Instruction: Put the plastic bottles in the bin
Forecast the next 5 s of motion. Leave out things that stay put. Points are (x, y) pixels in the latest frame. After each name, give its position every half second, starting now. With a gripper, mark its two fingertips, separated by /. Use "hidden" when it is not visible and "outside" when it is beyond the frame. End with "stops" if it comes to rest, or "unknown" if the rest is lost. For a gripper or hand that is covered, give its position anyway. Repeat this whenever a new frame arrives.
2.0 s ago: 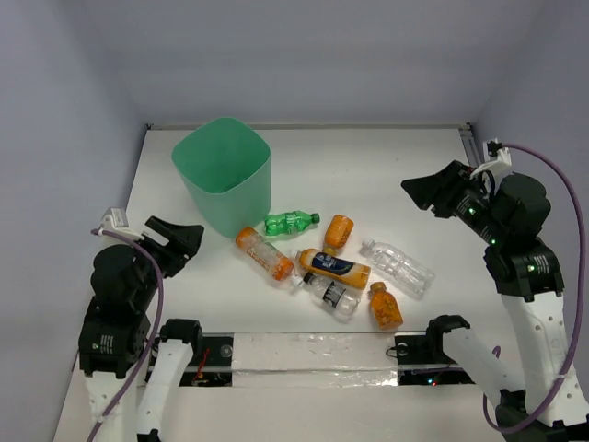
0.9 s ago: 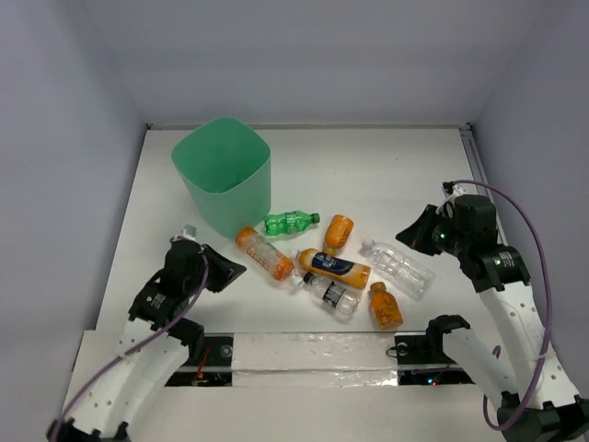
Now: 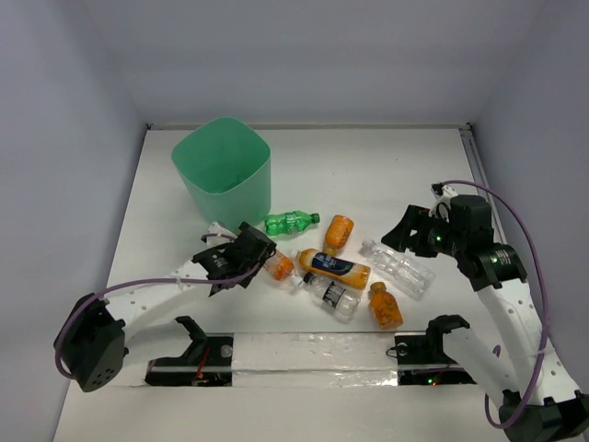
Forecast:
clear bottle with orange label: (268, 257) (268, 257) (271, 257) (275, 246) (236, 160) (214, 142) (199, 119) (200, 132) (224, 170) (230, 178) (230, 178)
small orange bottle: (385, 307) (385, 307) (385, 307) (385, 307) (377, 306) (374, 303) (380, 299) (347, 230) (274, 130) (220, 167) hidden
left gripper: (276, 243)/(254, 273) (275, 243)/(257, 265) (275, 243)/(260, 259) (279, 232)/(264, 247) (243, 147)/(228, 169) (225, 139)/(209, 153) (207, 114)/(191, 130) (208, 121)/(193, 137) (206, 115)/(202, 138) (208, 128)/(204, 154) (299, 194)/(296, 199)
right gripper: (381, 240)/(405, 252) (377, 252)/(410, 263) (376, 270)/(409, 279) (370, 290)/(402, 299) (365, 299)/(393, 308) (369, 298)/(389, 304) (375, 295)/(398, 301) (343, 224)/(365, 233) (271, 125)/(293, 136) (229, 118)/(259, 131) (346, 159)/(364, 177)

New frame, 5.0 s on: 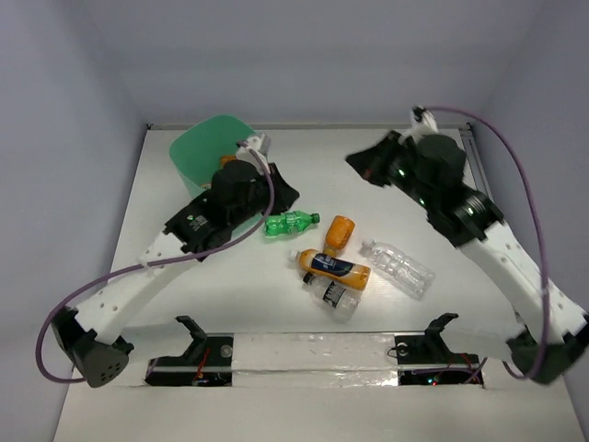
small orange bottle: (338, 234) (342, 238) (347, 242) (343, 244) (341, 230) (284, 163) (242, 153) (214, 163) (218, 179) hidden hidden
clear bottle with black cap: (332, 294) (332, 294) (332, 294) (331, 295) (331, 296) (331, 296) (323, 294) (314, 291) (314, 292) (307, 286) (291, 260)
left gripper: (299, 193)/(295, 199) (347, 227)/(331, 234) (365, 233)/(346, 227) (362, 242)/(341, 232) (357, 225)/(335, 218) (298, 152)/(275, 155) (256, 139)/(231, 148) (229, 146)/(203, 158) (233, 147)/(203, 163) (227, 142)/(223, 163) (222, 164)/(216, 186)
right gripper: (346, 158)/(364, 177) (382, 260)/(397, 272) (373, 274)/(393, 285) (358, 280)/(381, 287) (344, 292)/(366, 295) (313, 282)/(336, 306) (294, 281)/(317, 312) (279, 281)/(302, 314) (283, 285)/(306, 314) (278, 281)/(304, 313) (276, 246)/(295, 283)

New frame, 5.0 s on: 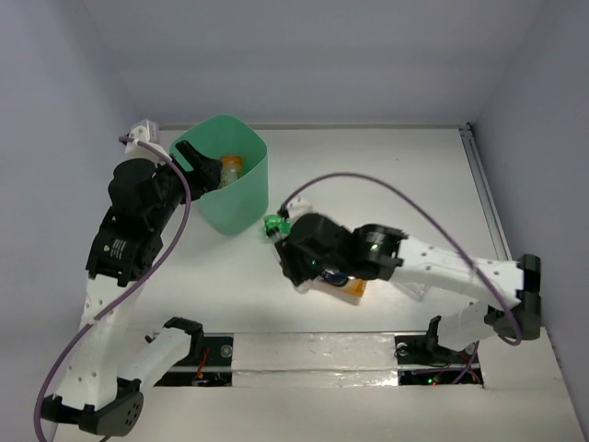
clear bottle with black cap: (291, 261) (248, 111) (214, 143) (212, 171) (212, 182) stops
orange bottle with blue label: (330, 275) (330, 275) (330, 275) (330, 275) (330, 275) (330, 275) (330, 275) (331, 274) (329, 270) (314, 271) (304, 237)
left gripper: (222, 164)/(216, 186) (219, 177)/(212, 200) (218, 177)/(211, 201) (254, 179)/(238, 203) (301, 218)/(287, 234) (323, 250)/(296, 270) (325, 263)/(297, 289) (334, 259)/(305, 285) (332, 256)/(308, 274) (319, 259)/(302, 270) (310, 224)/(292, 240)
right gripper: (276, 247)/(295, 284) (236, 124)/(257, 146) (202, 147)/(220, 159) (263, 137)/(280, 152) (341, 172)/(357, 191) (369, 218)/(401, 239) (361, 242)/(396, 257) (357, 257)/(392, 266) (361, 259)/(392, 263) (370, 254)/(405, 253) (366, 257)/(404, 252)

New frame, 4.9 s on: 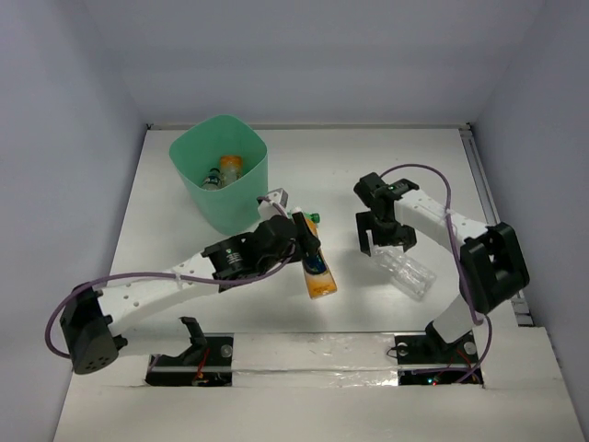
orange bottle with blue label: (313, 256) (269, 162) (220, 132) (212, 148) (214, 157) stops
large clear bottle: (399, 268) (399, 277) (386, 268) (340, 202) (271, 138) (221, 151) (196, 168) stops
green bottle: (290, 223) (290, 223) (290, 223) (290, 223) (290, 223) (290, 223) (290, 223) hidden (290, 223) (292, 224) (312, 212)
left gripper: (319, 243)/(302, 256) (271, 149)/(255, 179) (229, 129)/(209, 145) (224, 123)/(183, 142) (227, 127)/(175, 147) (235, 124)/(211, 148) (276, 163)/(269, 178) (319, 225)/(299, 221) (318, 232)/(295, 219) (316, 229)/(296, 212) (324, 190)/(310, 183)
right gripper: (366, 255)/(405, 250) (366, 265)/(399, 258) (361, 251)/(386, 247) (322, 183)/(349, 189) (262, 113)/(290, 129) (240, 99)/(271, 116) (292, 117)/(319, 136) (373, 172)/(397, 197) (389, 203)/(415, 229) stops

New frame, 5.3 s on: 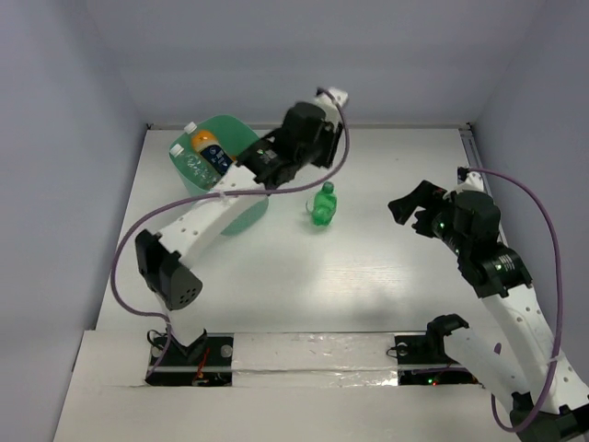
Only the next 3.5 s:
orange bottle with blue label: (215, 155) (215, 155) (215, 155) hidden hidden (216, 155) (223, 153) (233, 145)
green bottle: (324, 205) (336, 194) (337, 193) (337, 192) (338, 190) (294, 119) (233, 143) (220, 180)
left gripper: (329, 168)/(318, 165) (300, 138)/(281, 142) (288, 153)/(267, 170) (274, 142)/(260, 174) (273, 147)/(259, 180) (249, 136)/(238, 174) (234, 132)/(226, 172) (231, 128)/(227, 166)
right gripper: (388, 204)/(413, 228) (369, 192)/(394, 208) (339, 180)/(364, 184) (327, 182)/(350, 182) (328, 186)/(349, 185) (286, 111)/(311, 125) (243, 110)/(269, 125) (298, 115)/(327, 141)

